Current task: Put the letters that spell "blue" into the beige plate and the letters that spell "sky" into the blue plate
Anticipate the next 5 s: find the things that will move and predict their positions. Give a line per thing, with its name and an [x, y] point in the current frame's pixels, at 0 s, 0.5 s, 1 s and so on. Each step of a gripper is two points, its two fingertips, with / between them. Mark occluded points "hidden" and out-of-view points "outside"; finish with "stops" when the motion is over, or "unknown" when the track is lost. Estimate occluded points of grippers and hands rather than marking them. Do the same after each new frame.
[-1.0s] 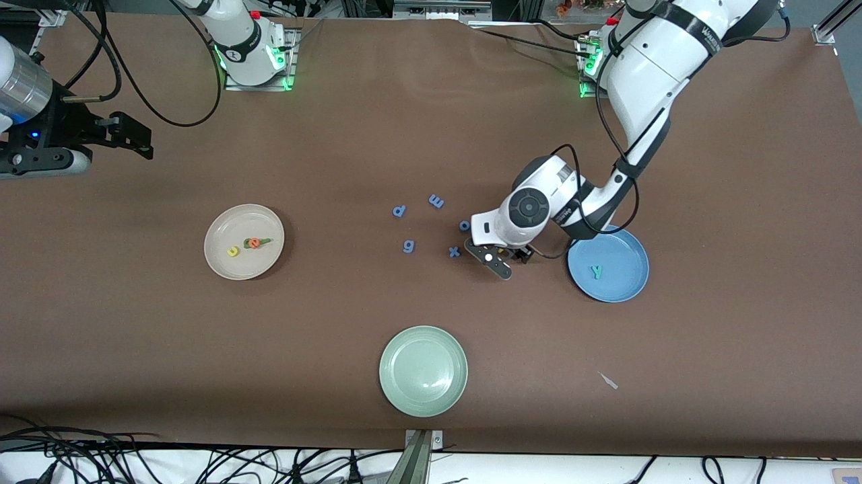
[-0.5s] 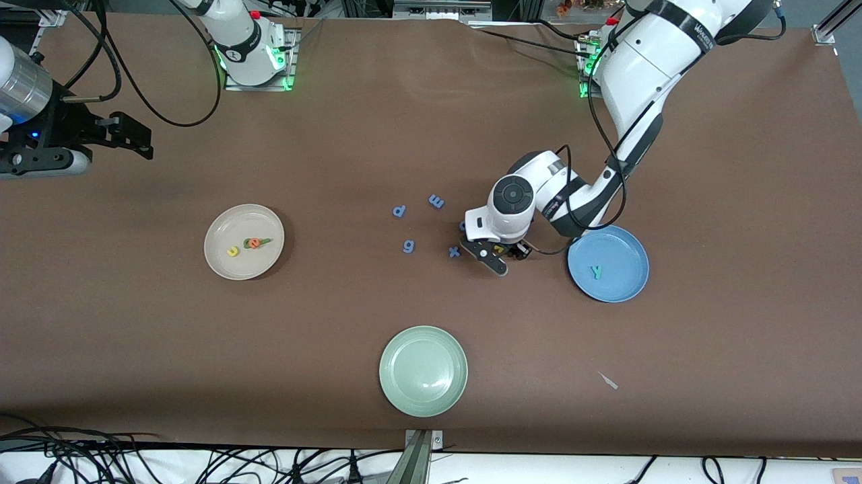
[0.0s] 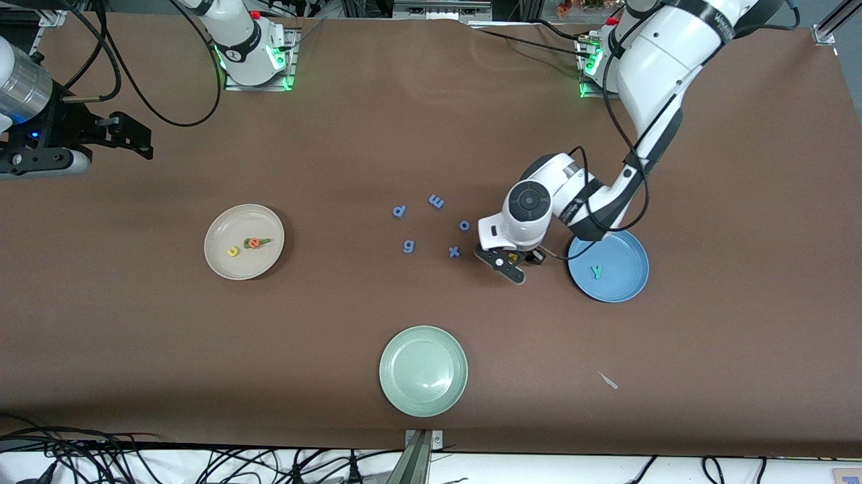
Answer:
robot's left gripper: [514, 250]/[521, 255] [577, 262]/[584, 268] [560, 243]/[584, 263] [520, 223]/[553, 238] [507, 222]/[539, 228] [501, 223]/[530, 227] [505, 224]/[528, 228] [514, 227]/[522, 229] [538, 228]/[547, 229] [584, 242]/[601, 247] [584, 248]/[627, 260]

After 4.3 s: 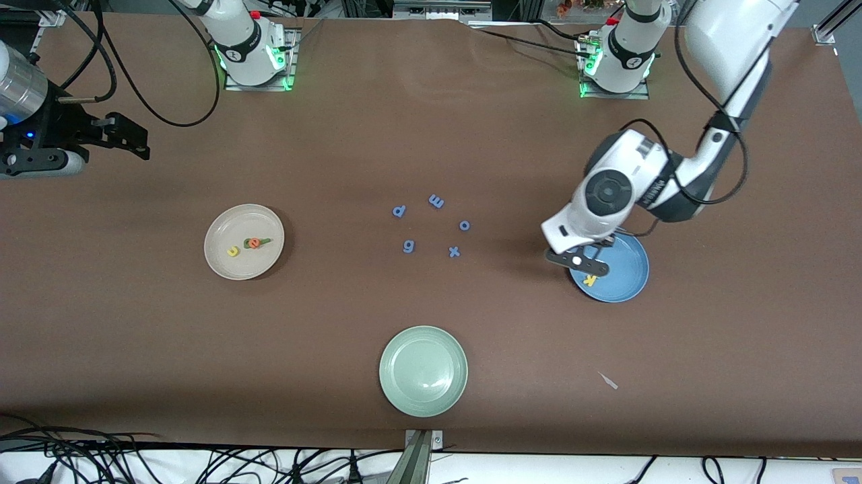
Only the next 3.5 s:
robot's left gripper: [571, 238]/[580, 241] [575, 241]/[610, 252] [609, 241]/[661, 251] [675, 209]/[731, 212] [693, 197]/[747, 199] [692, 194]/[746, 196] [690, 183]/[743, 185] [689, 179]/[742, 181]

